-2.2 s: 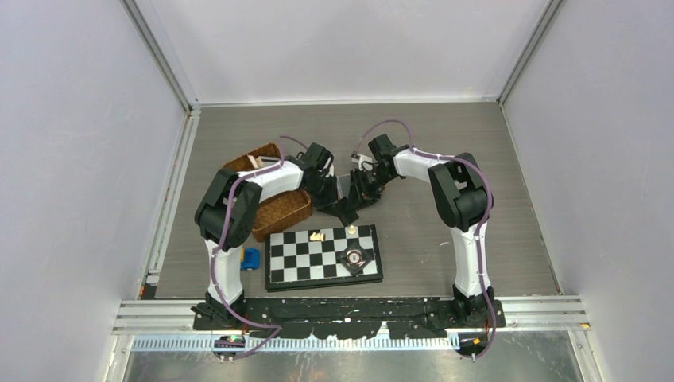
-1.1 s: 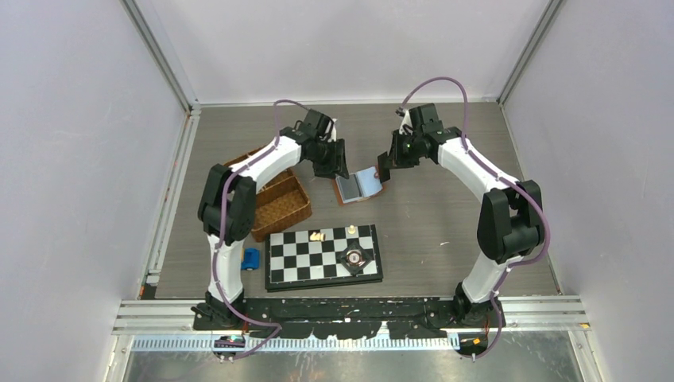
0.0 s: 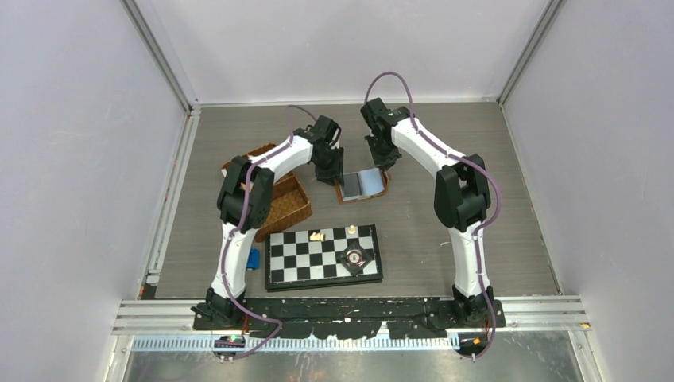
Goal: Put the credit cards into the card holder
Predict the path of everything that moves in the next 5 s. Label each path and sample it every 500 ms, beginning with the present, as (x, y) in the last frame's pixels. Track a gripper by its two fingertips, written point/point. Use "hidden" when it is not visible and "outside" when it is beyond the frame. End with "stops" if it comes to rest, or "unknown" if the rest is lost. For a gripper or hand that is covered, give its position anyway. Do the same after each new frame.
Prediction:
black credit card: (385, 176) (394, 181) (397, 183) (387, 181) (385, 182) (384, 182) (383, 182) (377, 179) (369, 178) (360, 179) (363, 180)
robot's right gripper: (385, 169)/(385, 169) (395, 177)/(395, 177) (396, 178)/(396, 178) (384, 175)/(384, 175) (388, 178)/(388, 178) (388, 180)/(388, 180) (384, 181)/(384, 181) (375, 183)/(375, 183) (367, 180)/(367, 180) (357, 180)/(357, 180) (363, 175)/(363, 175)

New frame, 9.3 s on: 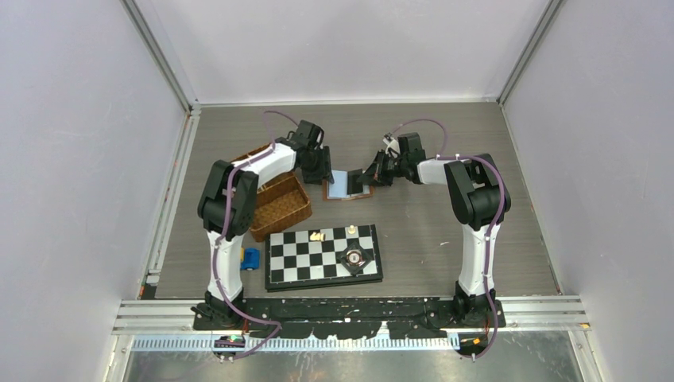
robot's right gripper: (358, 182)/(358, 182) (358, 183)/(358, 183) (357, 183)/(357, 183) (357, 183)/(357, 183) (356, 183)/(356, 183) (355, 184)/(355, 184) (354, 184)/(354, 184) (349, 185)/(349, 185) (348, 185)/(348, 185) (343, 184)/(344, 185) (348, 186)/(356, 190)

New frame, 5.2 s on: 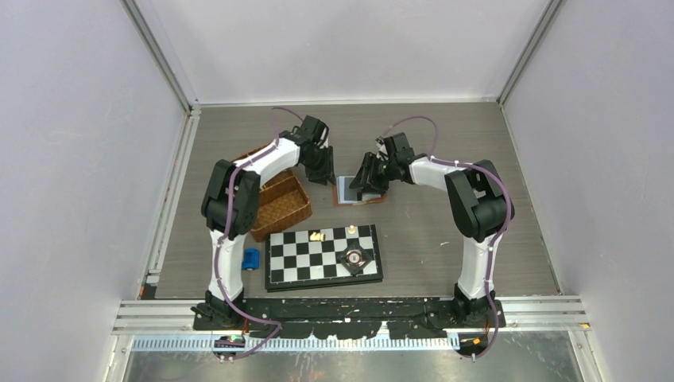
robot's left gripper: (327, 183)/(335, 182) (330, 183)/(335, 182) (333, 189)/(335, 189) (333, 189)/(335, 188) (334, 189)/(336, 188) (334, 191)/(338, 190) (335, 195)/(339, 194) (346, 198)/(351, 197) (326, 187)/(333, 186) (339, 179)/(351, 180) (358, 189)/(374, 196)
robot's right gripper: (351, 187)/(361, 191) (353, 188)/(363, 192) (351, 189)/(359, 191) (347, 190)/(354, 191) (345, 190)/(358, 190) (372, 181)/(387, 185) (368, 194)/(382, 200) (354, 193)/(367, 198) (348, 194)/(361, 200) (376, 166)/(390, 174) (393, 181)/(408, 190)

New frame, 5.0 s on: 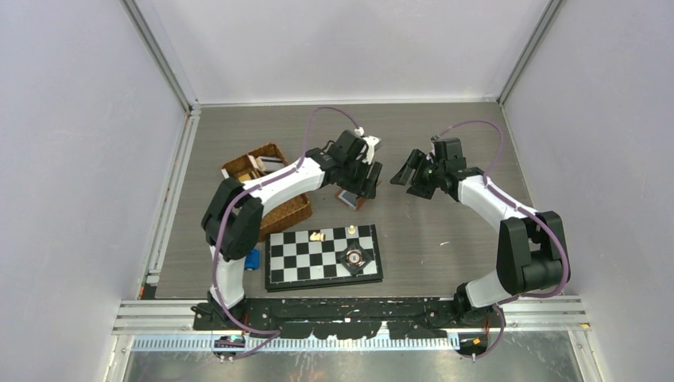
brown leather card holder: (357, 195) (362, 196) (362, 195) (359, 192) (355, 190) (350, 188) (349, 186) (374, 183) (392, 183) (397, 192) (402, 202)
robot's left gripper: (358, 189)/(374, 195) (369, 193)/(369, 193) (373, 190)/(374, 190) (352, 190)/(353, 190) (341, 189)/(349, 190) (339, 189)/(344, 190) (335, 188)/(339, 189) (336, 188)/(340, 188) (318, 166)/(334, 167) (312, 177)/(329, 178) (308, 177)/(326, 177)
robot's right gripper: (393, 181)/(407, 190) (400, 181)/(415, 191) (403, 182)/(416, 193) (382, 189)/(393, 199) (368, 191)/(376, 199) (360, 182)/(368, 191) (349, 176)/(355, 183) (353, 181)/(354, 181) (407, 172)/(408, 172) (424, 189)/(430, 187) (382, 191)/(399, 189)

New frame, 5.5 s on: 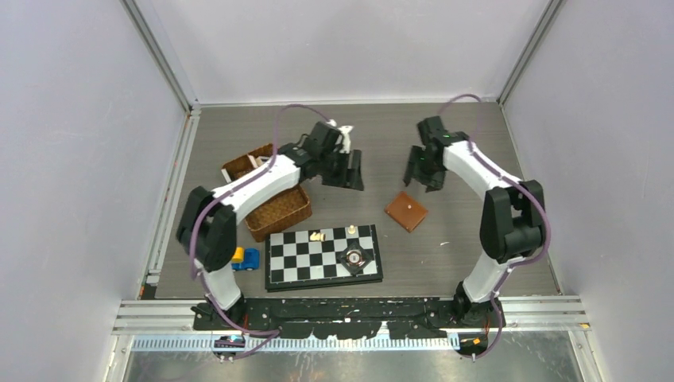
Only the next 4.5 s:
brown leather card holder: (406, 211) (399, 217) (399, 218) (409, 221) (414, 223) (413, 223) (405, 218) (405, 216) (401, 215) (395, 210)
robot's left gripper: (347, 186)/(363, 188) (375, 209)/(390, 208) (376, 214)/(390, 213) (400, 211)/(411, 210) (391, 208)/(407, 208) (397, 227)/(412, 226) (389, 199)/(402, 198) (381, 203)/(396, 204) (382, 212)/(397, 213) (374, 208)/(389, 206)
robot's right gripper: (407, 185)/(426, 191) (406, 204)/(421, 211) (406, 203)/(418, 211) (414, 205)/(425, 214) (423, 214)/(439, 225) (419, 221)/(431, 229) (404, 222)/(413, 229) (413, 209)/(427, 219) (409, 212)/(416, 219) (406, 211)/(406, 211)

